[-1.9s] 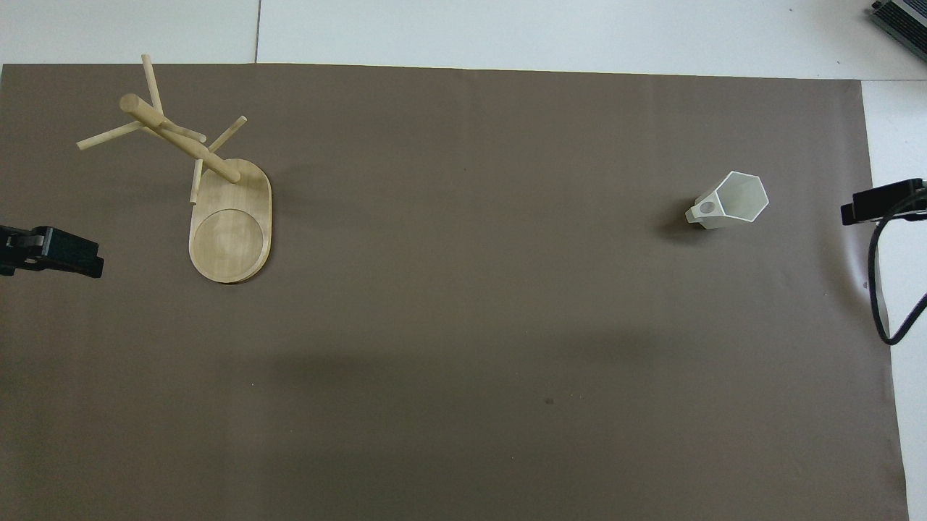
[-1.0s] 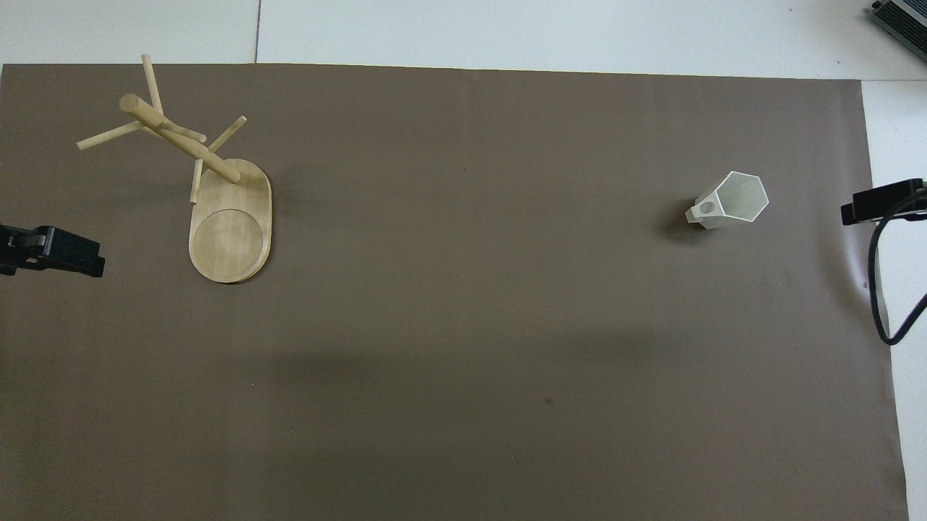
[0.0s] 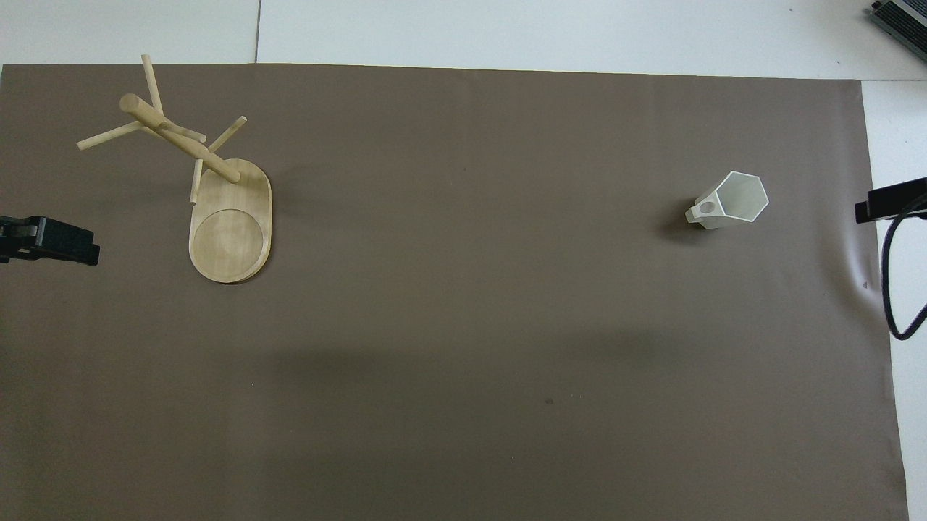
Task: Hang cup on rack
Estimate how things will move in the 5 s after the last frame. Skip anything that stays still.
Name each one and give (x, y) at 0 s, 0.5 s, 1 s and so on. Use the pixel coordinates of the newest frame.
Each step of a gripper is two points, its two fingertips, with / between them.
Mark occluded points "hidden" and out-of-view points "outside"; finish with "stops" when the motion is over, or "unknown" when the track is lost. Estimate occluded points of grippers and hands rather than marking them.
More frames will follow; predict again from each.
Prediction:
robot's right gripper: outside/(863, 213) outside/(862, 218) (926, 210)/(851, 210) (908, 194)/(835, 194) (855, 187)/(791, 187) (827, 178)/(768, 183) (808, 179)/(751, 183) (797, 187)/(742, 191) (793, 190)/(739, 195) (785, 191)/(741, 195) (774, 192)/(744, 194)

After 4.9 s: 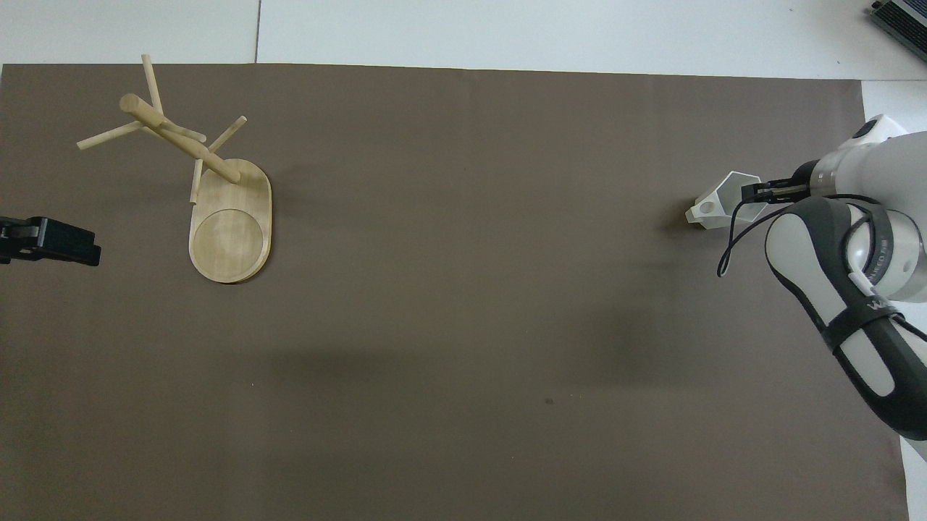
white hexagonal cup: (729, 200) (729, 200) (729, 200) (730, 198) (729, 194) (721, 191) (676, 181) (565, 185) (480, 195) (423, 205) (366, 209)
robot's left gripper: (84, 256)/(0, 254) (85, 256)/(0, 254) (85, 256)/(1, 255) (86, 257)/(1, 256) (86, 257)/(1, 256) (85, 257)/(1, 256) (85, 256)/(1, 257) (86, 255)/(2, 261) (98, 253)/(15, 276) (132, 238)/(70, 290) (162, 240)/(121, 307)
robot's right gripper: (777, 192)/(743, 195) (770, 192)/(745, 194) (766, 192)/(748, 194) (760, 193)/(753, 193) (757, 190)/(754, 190) (746, 186)/(744, 186) (693, 176)/(691, 176) (587, 180)/(584, 180) (500, 198)/(498, 198) (441, 216)/(439, 216) (396, 223)/(394, 222)

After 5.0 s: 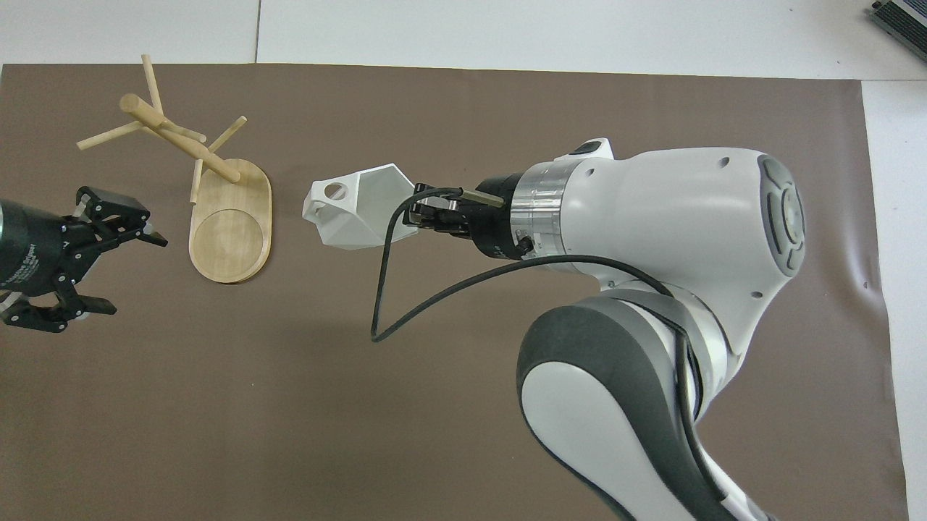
white hexagonal cup: (364, 208) (309, 236) (301, 239) (301, 239) (301, 237) (293, 242) (293, 242) (293, 242) (291, 243) (287, 236) (282, 223)
robot's left gripper: (164, 239)/(124, 308) (189, 226)/(171, 301) (222, 212)/(218, 284) (231, 214)/(229, 284) (251, 218)/(248, 290) (266, 227)/(263, 299) (270, 231)/(271, 303) (273, 229)/(277, 296) (276, 234)/(279, 286) (274, 235)/(279, 287) (261, 218)/(277, 264)
robot's right gripper: (394, 225)/(391, 224) (358, 242)/(355, 241) (349, 245)/(346, 245) (349, 245)/(346, 245) (349, 244)/(346, 244) (341, 248)/(338, 247) (341, 248)/(338, 248) (341, 248)/(339, 248) (341, 249)/(338, 248) (345, 248)/(334, 245) (387, 242)/(326, 228)

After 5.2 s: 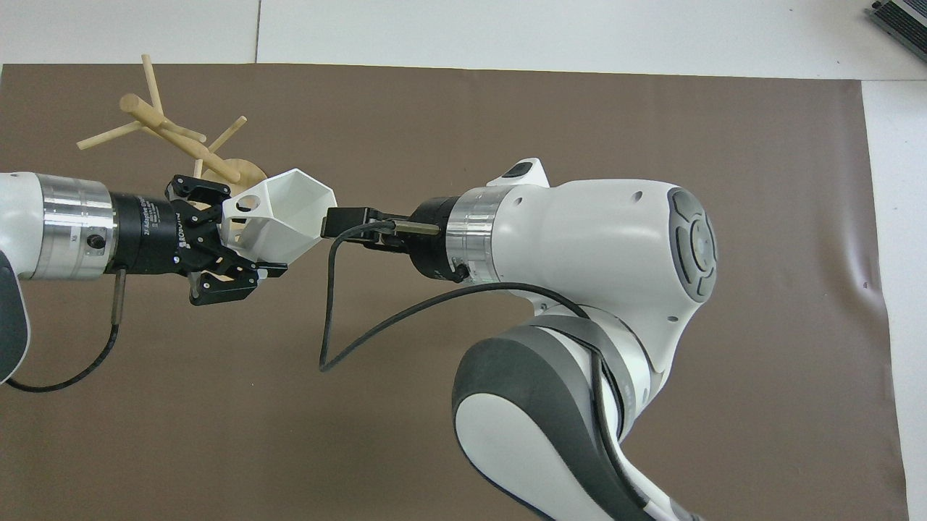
white hexagonal cup: (280, 217) (266, 189) (250, 156) (245, 143) (241, 135) (235, 135) (221, 134) (210, 136) (206, 140) (202, 144) (196, 143)
robot's left gripper: (253, 216)/(273, 257) (243, 204)/(271, 232) (229, 182)/(263, 199) (230, 169)/(266, 180) (227, 163)/(263, 171) (224, 164)/(261, 172) (209, 162)/(245, 168) (199, 165)/(235, 169) (195, 167)/(231, 170) (195, 173)/(231, 174) (188, 172)/(224, 172)
robot's right gripper: (391, 240)/(326, 225) (461, 209)/(399, 188) (675, 182)/(618, 171) (779, 185)/(711, 191) (889, 192)/(816, 201) (918, 196)/(844, 201) outside/(852, 225) (925, 236)/(846, 238) outside/(856, 229) outside/(873, 219) outside/(874, 220)

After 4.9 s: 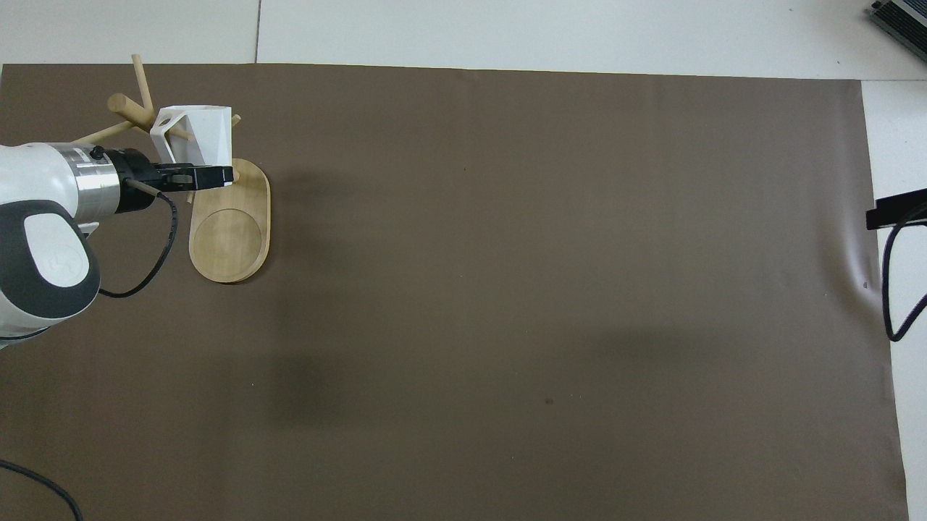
white hexagonal cup: (196, 143) (197, 143) (199, 144) (204, 146) (217, 148) (210, 146) stops
robot's left gripper: (188, 172)/(224, 172) (190, 172)/(225, 172) (191, 173)/(227, 173) (196, 174)/(232, 175) (208, 175)/(244, 176) (202, 181)/(246, 182) (186, 194)/(235, 198) (158, 209)/(209, 226) (165, 213)/(198, 264) (128, 208)/(122, 279) (114, 219)/(67, 275)
robot's right gripper: outside/(874, 220) outside/(873, 220) outside/(878, 221) outside/(893, 221) outside/(890, 221) outside/(877, 218) outside/(875, 219) outside/(874, 220) outside/(860, 233) stops

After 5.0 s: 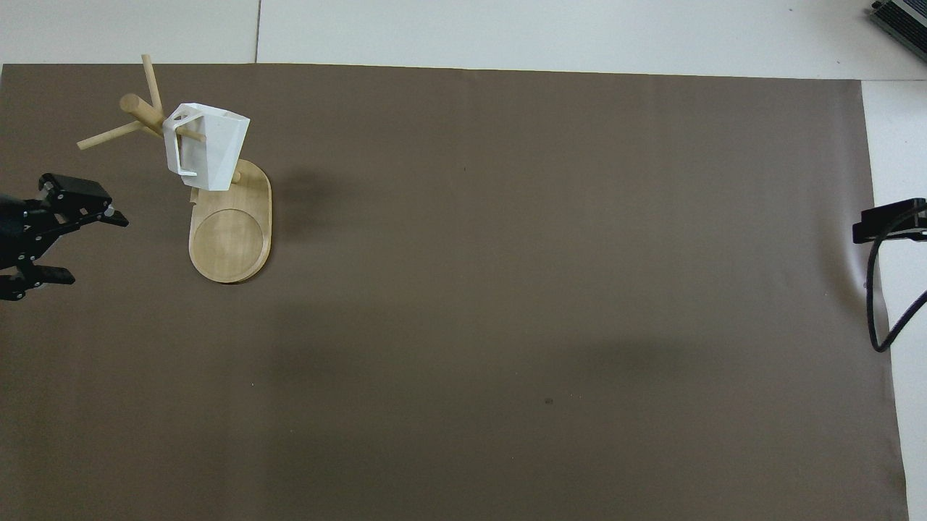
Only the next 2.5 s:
robot's left gripper: (114, 219)/(65, 275) (93, 237)/(21, 266) (72, 254)/outside (58, 260)/outside stops

